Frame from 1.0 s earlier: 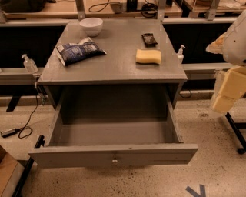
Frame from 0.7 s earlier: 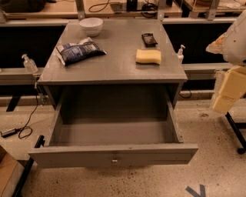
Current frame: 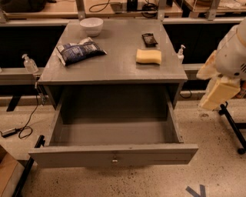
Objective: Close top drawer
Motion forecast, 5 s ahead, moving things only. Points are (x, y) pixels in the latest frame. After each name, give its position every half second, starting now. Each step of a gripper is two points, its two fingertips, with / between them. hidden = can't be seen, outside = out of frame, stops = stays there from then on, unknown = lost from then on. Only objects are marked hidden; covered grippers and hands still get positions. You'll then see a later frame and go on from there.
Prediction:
gray top drawer: (114, 125) (114, 125) (114, 125) (114, 125) (114, 125) (114, 125) (114, 125) (114, 124) (114, 120) (114, 119) (115, 116)
robot gripper with yellow fingers: (197, 76)/(202, 107) (194, 92)/(198, 104) (186, 110)/(189, 114) (175, 128)/(177, 132) (164, 145)/(166, 150) (164, 148)/(166, 152) (161, 156)/(164, 160) (158, 165)/(161, 170) (158, 169)/(160, 174) (156, 166)/(159, 171) (151, 159)/(153, 163)

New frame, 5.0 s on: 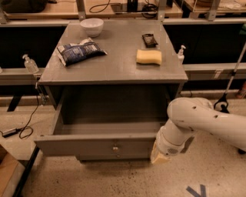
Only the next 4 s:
gray top drawer: (115, 116) (115, 113) (115, 109) (115, 102) (115, 90) stops
robot gripper with yellow fingers: (151, 159)/(153, 163) (147, 151)/(149, 155) (144, 144)/(146, 147) (142, 135)/(144, 139) (140, 126)/(141, 129) (138, 124)/(140, 127) (135, 119)/(137, 122) (135, 118)/(137, 126) (134, 110)/(139, 134)

